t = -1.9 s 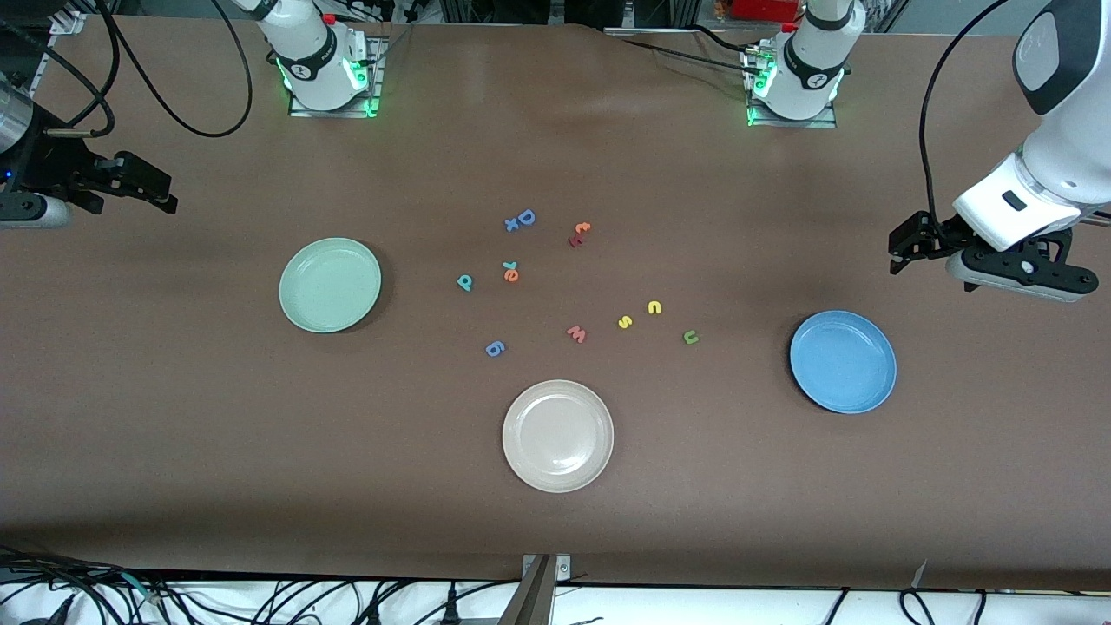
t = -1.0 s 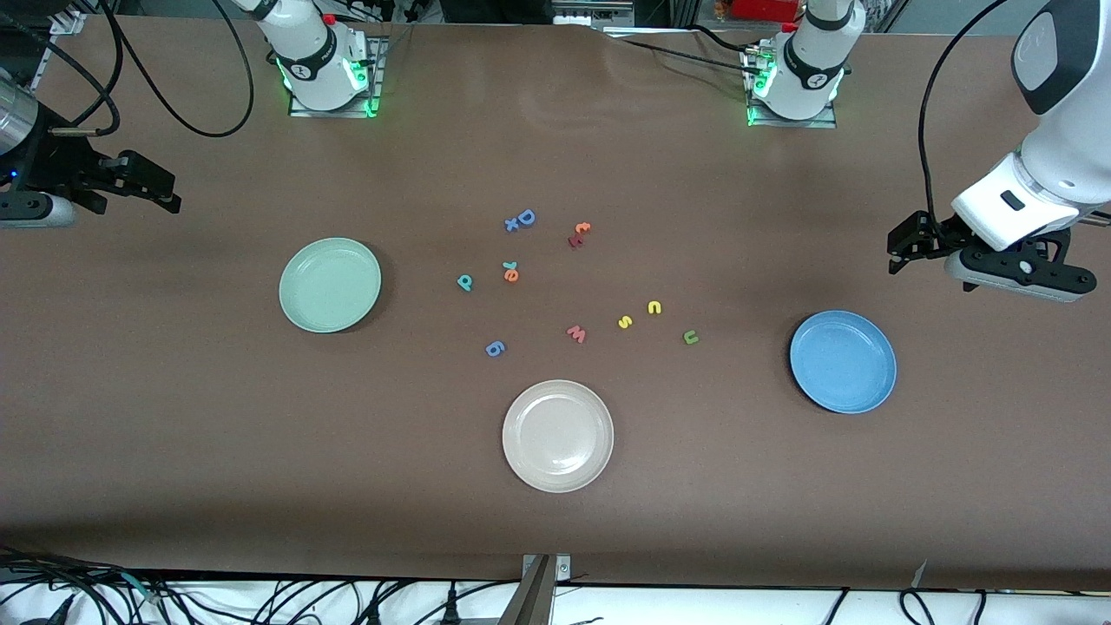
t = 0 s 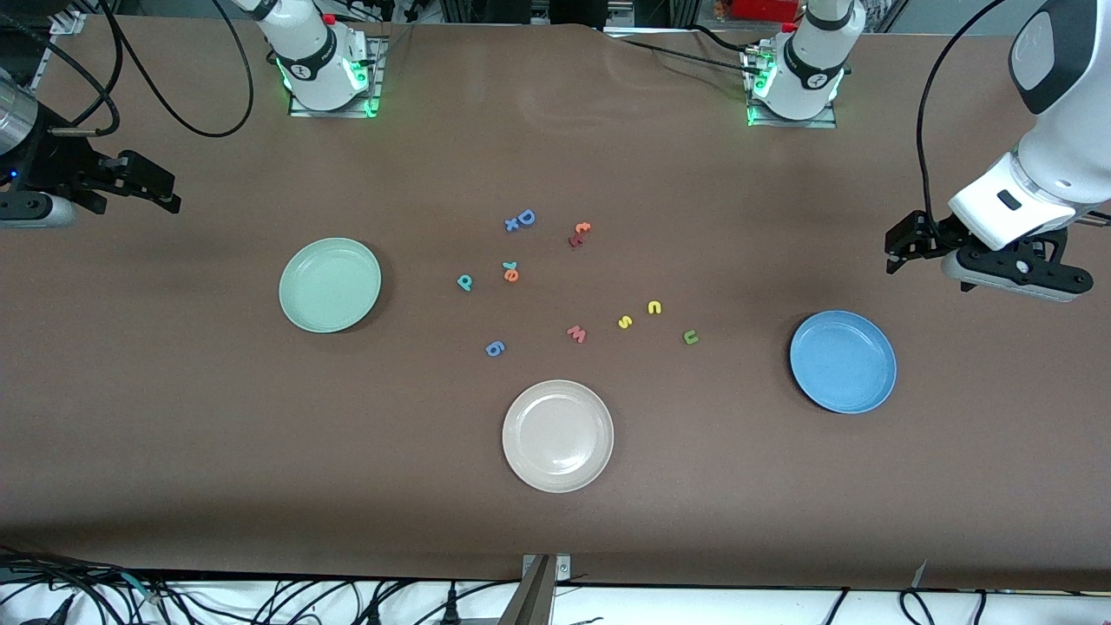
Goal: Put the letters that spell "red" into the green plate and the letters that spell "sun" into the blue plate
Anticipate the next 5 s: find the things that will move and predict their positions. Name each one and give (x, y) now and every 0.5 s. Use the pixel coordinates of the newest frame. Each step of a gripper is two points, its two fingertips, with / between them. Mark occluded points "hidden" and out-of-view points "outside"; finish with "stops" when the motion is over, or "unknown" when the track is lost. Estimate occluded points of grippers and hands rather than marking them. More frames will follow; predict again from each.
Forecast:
robot's right gripper: (108, 208)/(176, 207) (107, 208)/(175, 207) (107, 208)/(175, 207) (107, 208)/(175, 207) (106, 207)/(174, 207) (106, 207)/(174, 208) (110, 206)/(177, 206) (110, 206)/(177, 206) (111, 205)/(177, 206) (112, 204)/(178, 204) (173, 217)/(236, 213)

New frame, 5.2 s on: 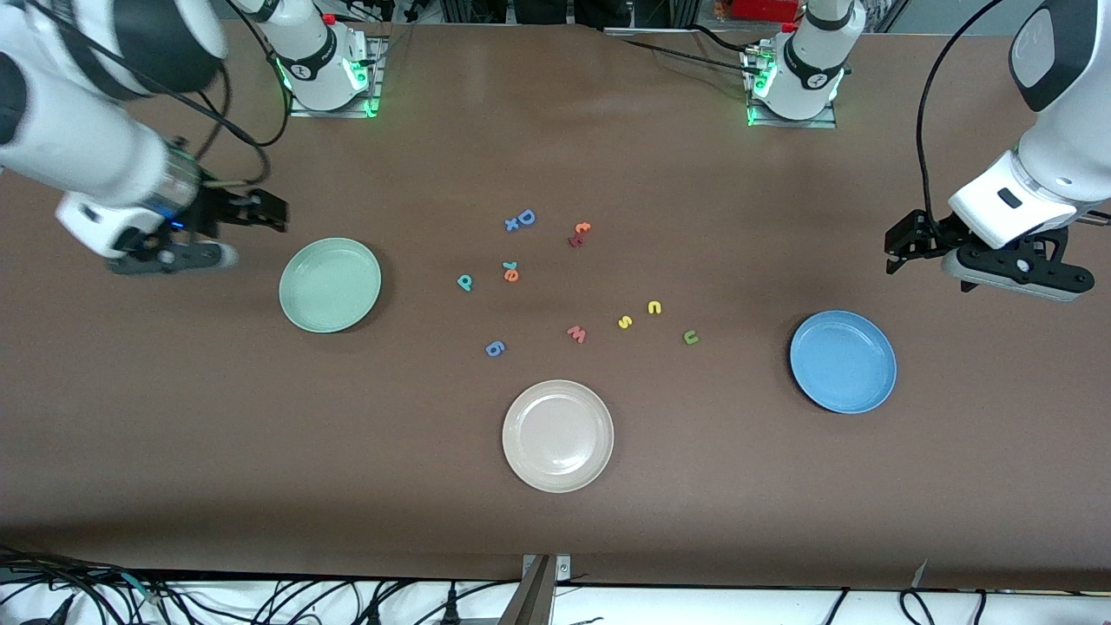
robot's left gripper: (891, 267)/(959, 282) (875, 273)/(940, 289) (775, 309)/(827, 326) (713, 342)/(760, 338) (686, 353)/(725, 333) (687, 351)/(725, 331) (679, 349)/(716, 328) stops
robot's right gripper: (225, 234)/(286, 229) (358, 274)/(411, 275) (415, 282)/(460, 289) (441, 279)/(480, 290) (445, 281)/(474, 289) (450, 282)/(472, 288) (454, 284)/(468, 287) (397, 295)/(412, 298) (346, 293)/(360, 298) (329, 287)/(360, 296) (377, 276)/(421, 289)

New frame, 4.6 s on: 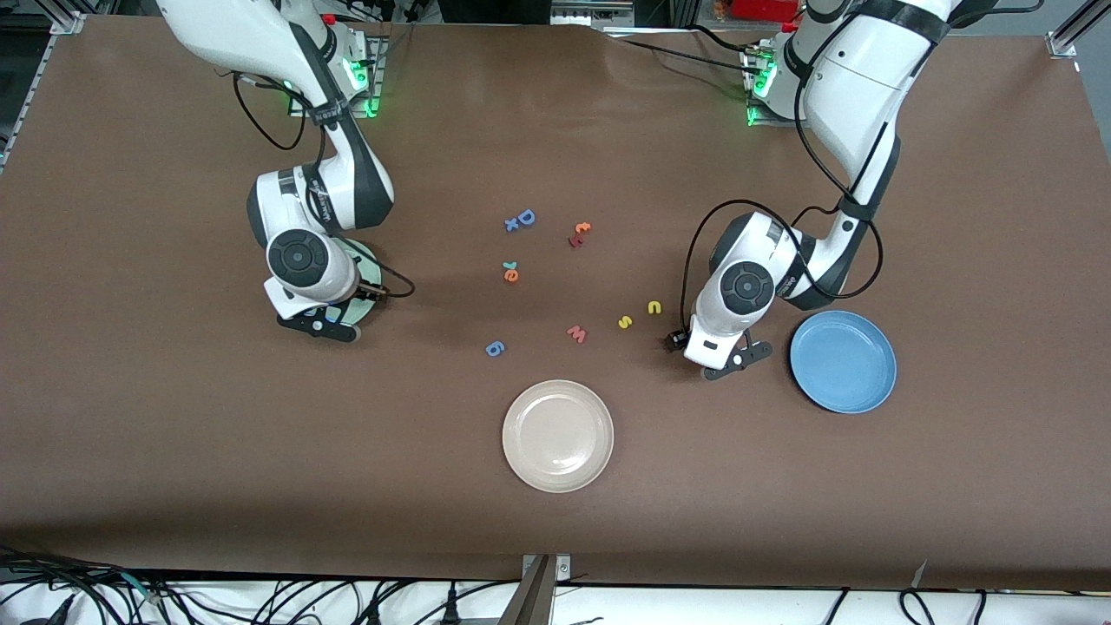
robot's left gripper: (677, 342)/(713, 325) (678, 342)/(707, 329) (681, 339)/(694, 333) (689, 342)/(701, 338) (763, 358)/(777, 357) (821, 362)/(835, 364) (828, 357)/(854, 363) (799, 355)/(846, 363) (707, 331)/(754, 328) (660, 304)/(706, 300) (644, 294)/(687, 291)
robot's right gripper: (329, 284)/(369, 296) (401, 279)/(443, 289) (482, 273)/(516, 280) (498, 278)/(526, 283) (501, 280)/(521, 284) (505, 281)/(518, 283) (459, 290)/(473, 292) (373, 295)/(388, 296) (326, 284)/(340, 284) (307, 276)/(327, 276) (298, 270)/(346, 270)

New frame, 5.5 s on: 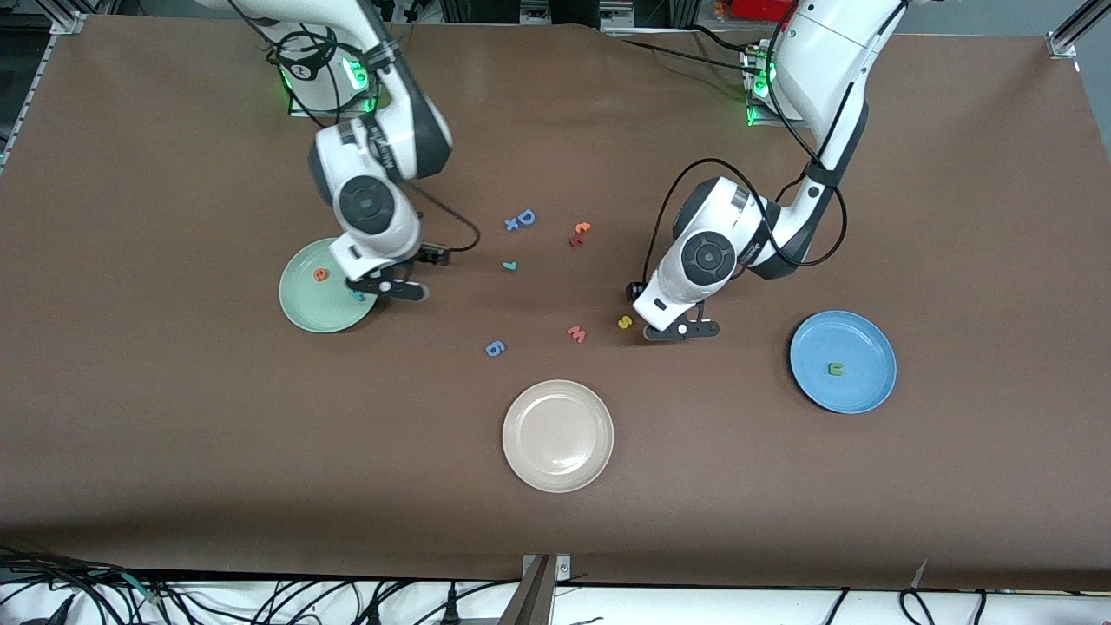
robot's left gripper: (638, 296)/(679, 293) (634, 308)/(673, 304) (632, 307)/(671, 303) (632, 300)/(669, 297) (638, 301)/(663, 299) (642, 302)/(663, 301) (648, 303)/(660, 302) (668, 318)/(681, 316) (735, 335)/(748, 336) (811, 347)/(824, 350) (807, 345)/(831, 350)
robot's right gripper: (387, 253)/(432, 261) (477, 254)/(509, 268) (500, 266)/(525, 279) (502, 264)/(526, 275) (504, 258)/(526, 269) (516, 253)/(538, 264) (522, 252)/(543, 263) stops

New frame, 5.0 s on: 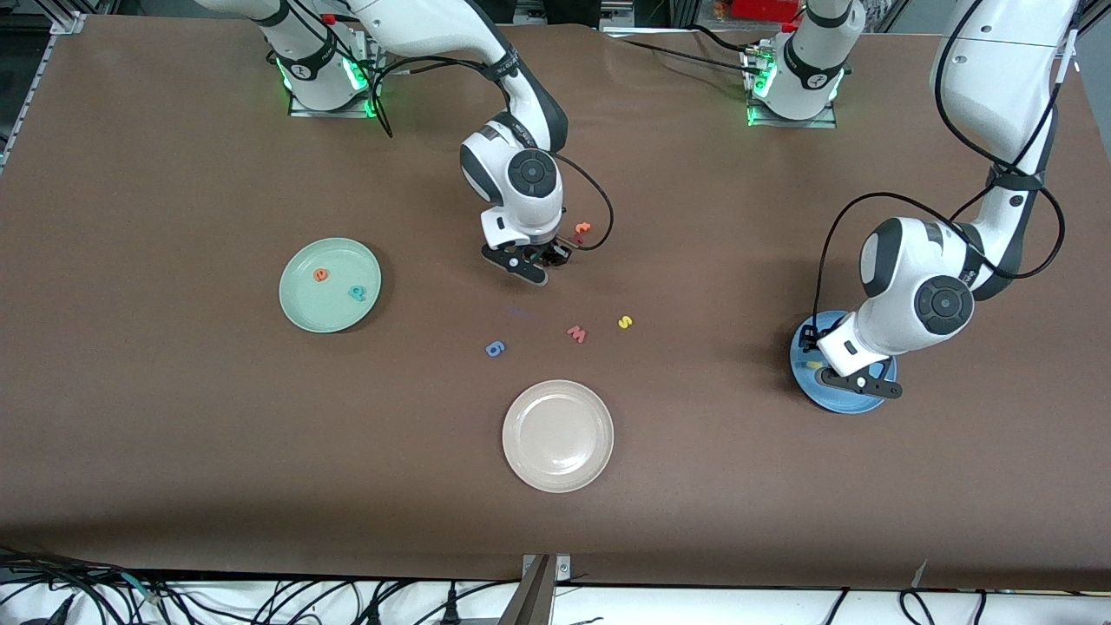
robot's left gripper: (806, 345)/(832, 350) (782, 340)/(819, 345) (709, 328)/(748, 325) (659, 321)/(696, 311) (610, 313)/(646, 304) (606, 317)/(641, 309) (616, 323)/(646, 309) (618, 324)/(645, 307) (612, 325)/(640, 309) stops
robot's right gripper: (527, 254)/(544, 263) (533, 258)/(540, 262) (533, 258)/(540, 262) (516, 267)/(524, 270) (438, 277)/(446, 279) (342, 273)/(351, 274) (324, 265)/(333, 266) (315, 264)/(355, 265) (295, 263)/(349, 263) (242, 257)/(302, 254) (152, 256)/(217, 254)

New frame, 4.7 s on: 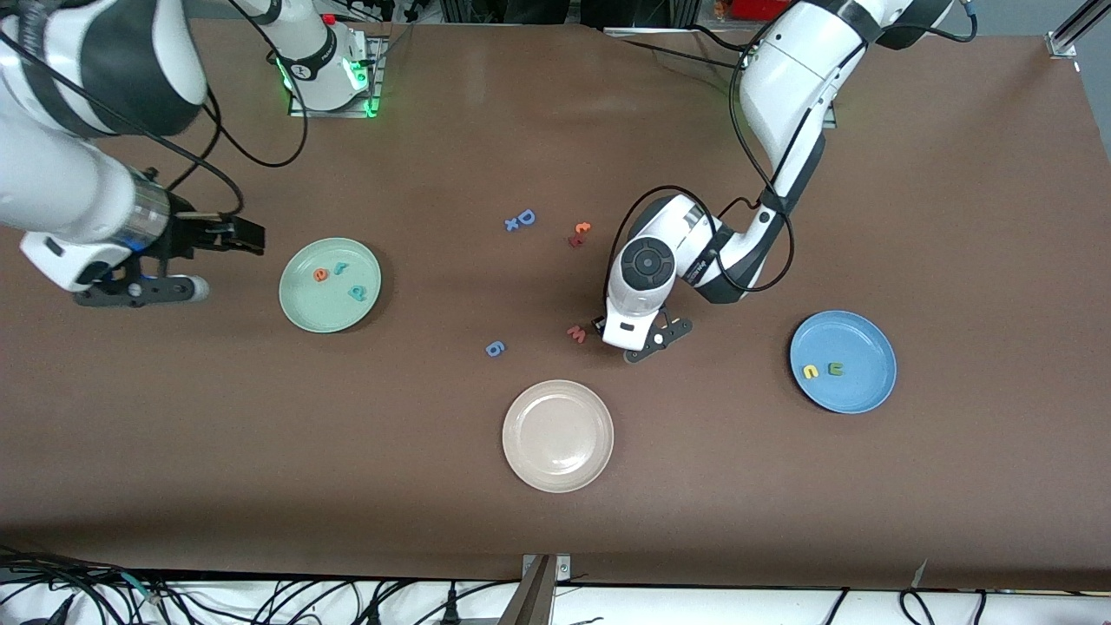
robot's left gripper: (609, 327)/(636, 311) (612, 326)/(636, 312) (616, 324)/(629, 317) (619, 325)/(630, 319) (673, 336)/(686, 332) (760, 357)/(774, 356) (835, 367)/(851, 370) (824, 365)/(863, 373) (841, 348)/(901, 360) (880, 315)/(952, 326) (886, 296)/(958, 306)
robot's right gripper: (196, 252)/(259, 248) (130, 242)/(196, 240) (122, 222)/(191, 221) (103, 207)/(169, 209) (110, 213)/(177, 213) stops

